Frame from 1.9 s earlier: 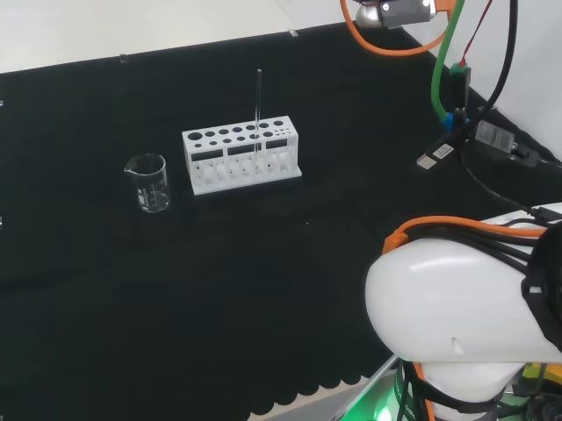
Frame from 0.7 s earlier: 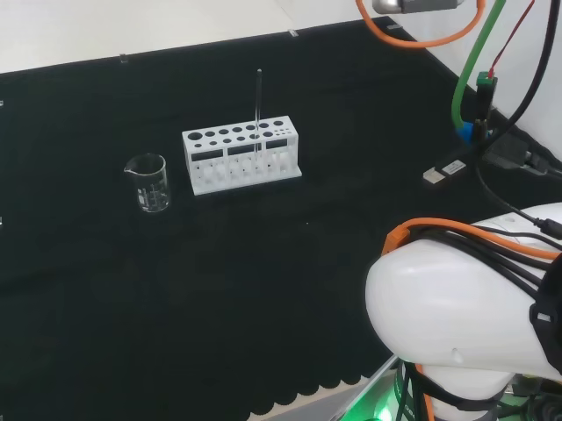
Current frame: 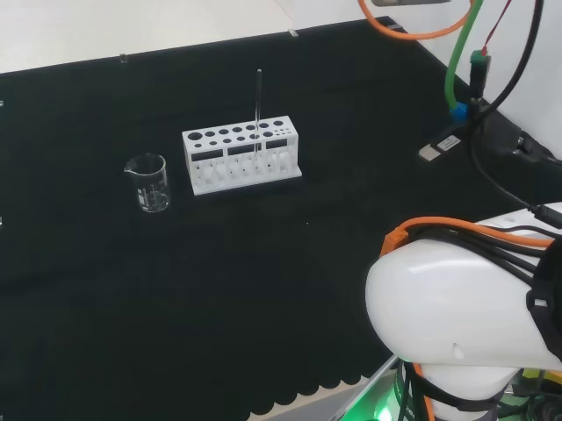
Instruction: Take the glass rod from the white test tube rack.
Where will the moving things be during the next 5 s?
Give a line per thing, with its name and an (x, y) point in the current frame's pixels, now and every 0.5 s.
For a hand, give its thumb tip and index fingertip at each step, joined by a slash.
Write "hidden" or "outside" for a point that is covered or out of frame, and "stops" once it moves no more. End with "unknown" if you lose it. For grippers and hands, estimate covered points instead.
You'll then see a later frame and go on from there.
robot hand: outside outside outside outside (221, 3)/(237, 0) (216, 12)/(230, 0) (211, 20)/(225, 0) (212, 34)/(226, 3) (219, 45)/(231, 12) (220, 54)/(234, 23) (220, 64)/(236, 35)

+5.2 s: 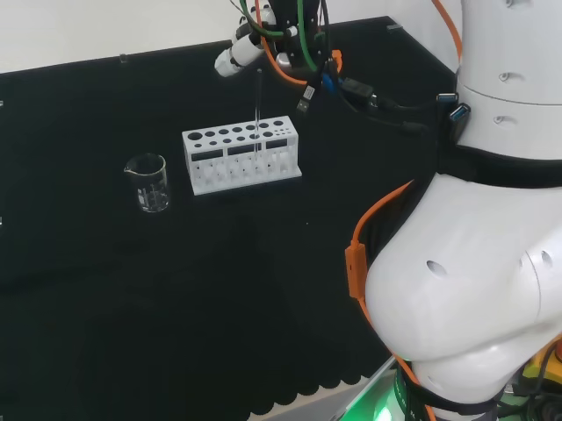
clear glass rod: (257, 118) (257, 118) (257, 118) (257, 118) (256, 119) (255, 119) (257, 117) (253, 112) (253, 106) (257, 93) (260, 73)
robot hand: (220, 68)/(236, 40) (229, 76)/(238, 50) (234, 93)/(242, 69) (238, 104)/(244, 83) (244, 107)/(245, 89) (252, 102)/(248, 91) (260, 91)/(252, 91) (257, 87)/(248, 86) (256, 81)/(246, 79) (263, 66)/(253, 65) (266, 48)/(256, 47)

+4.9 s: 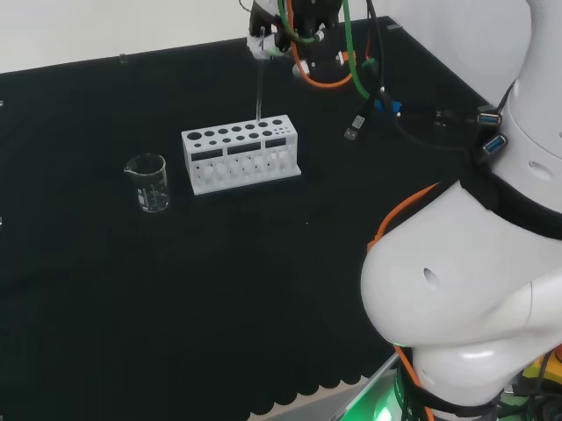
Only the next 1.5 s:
clear glass rod: (260, 76) (259, 62) (267, 59) (278, 58)
robot hand: (266, 51)/(256, 50) (266, 37)/(256, 37) (271, 35)/(262, 35) (278, 34)/(270, 35)

